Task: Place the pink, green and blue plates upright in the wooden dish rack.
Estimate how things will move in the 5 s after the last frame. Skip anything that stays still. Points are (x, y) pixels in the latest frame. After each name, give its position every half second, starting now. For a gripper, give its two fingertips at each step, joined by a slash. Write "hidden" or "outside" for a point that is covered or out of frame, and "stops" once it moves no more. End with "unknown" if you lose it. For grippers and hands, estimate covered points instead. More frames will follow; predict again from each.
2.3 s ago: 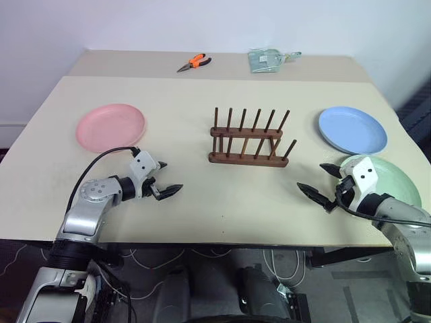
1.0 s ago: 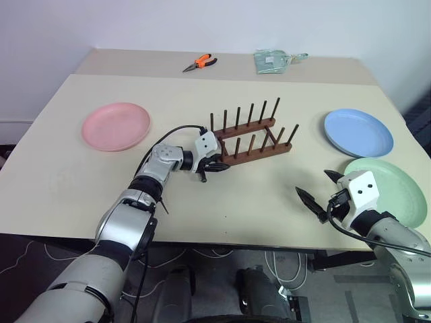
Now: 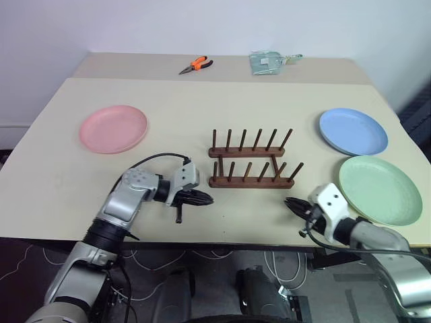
wooden dish rack: (252, 163) (253, 155) (254, 144) (254, 138) stops
pink plate: (114, 129) (114, 129) (114, 129) (116, 128) (143, 114) (240, 75) (272, 67) (295, 70) (307, 88) (300, 114) (297, 118)
left gripper: (212, 199)/(213, 201) (173, 170)/(177, 176) (116, 140)/(124, 149) (92, 127)/(99, 136) (123, 126)/(125, 131) (201, 76)/(200, 80) (208, 58)/(215, 56) (213, 87)/(224, 98) (230, 126)/(241, 148) (240, 142)/(251, 165) (244, 145)/(255, 167)
right gripper: (284, 201)/(286, 198) (273, 195)/(281, 186) (263, 191)/(279, 174) (256, 189)/(276, 167) (255, 174)/(271, 161) (260, 114)/(258, 137) (268, 100)/(267, 115) (283, 96)/(288, 99) (291, 104)/(298, 104) (288, 118)/(314, 111) (340, 174)/(337, 181)

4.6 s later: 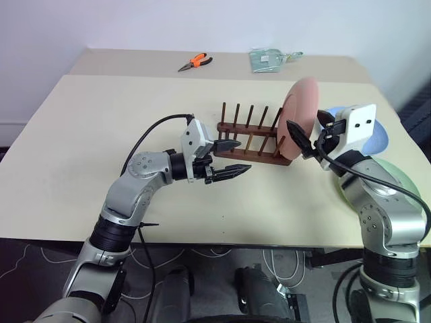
green plate: (379, 189) (379, 189) (406, 158) (309, 81) (266, 79) (265, 110) (267, 115) (262, 113) stops
blue plate: (352, 131) (352, 131) (351, 127) (355, 128) (353, 128) (352, 127) (355, 129) (351, 125) (352, 125) (387, 71) (351, 10)
left gripper: (242, 143)/(252, 166) (245, 145)/(255, 168) (243, 143)/(253, 166) (213, 128)/(226, 146) (199, 127)/(213, 144) (202, 130)/(214, 147) (201, 134)/(217, 155) (208, 135)/(224, 159) (209, 138)/(225, 162) (202, 137)/(217, 160) (189, 133)/(205, 155)
right gripper: (287, 120)/(319, 110) (353, 188)/(342, 199) (384, 169)/(381, 176) (300, 90)/(298, 95) (263, 72)/(262, 76) (265, 82)/(263, 86) (329, 57)/(298, 80) (349, 124)/(326, 142) (350, 139)/(344, 146) (369, 88)/(364, 93) (336, 27)/(330, 32)

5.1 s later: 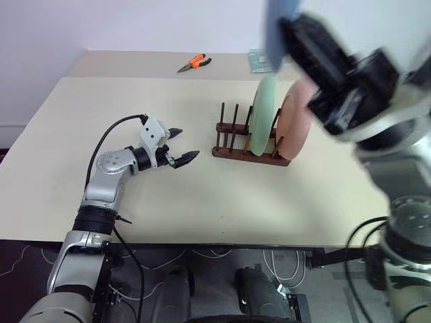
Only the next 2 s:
blue plate: (281, 3) (229, 64) (232, 95) (239, 108) (229, 111)
left gripper: (182, 131)/(200, 151) (174, 145)/(190, 166) (175, 145)/(191, 166) (178, 145)/(195, 166) (155, 147)/(173, 166)
right gripper: (284, 17)/(279, 22) (228, 65)/(227, 69) (237, 77)/(233, 82) (263, 44)/(245, 53) (338, 136)/(317, 144)

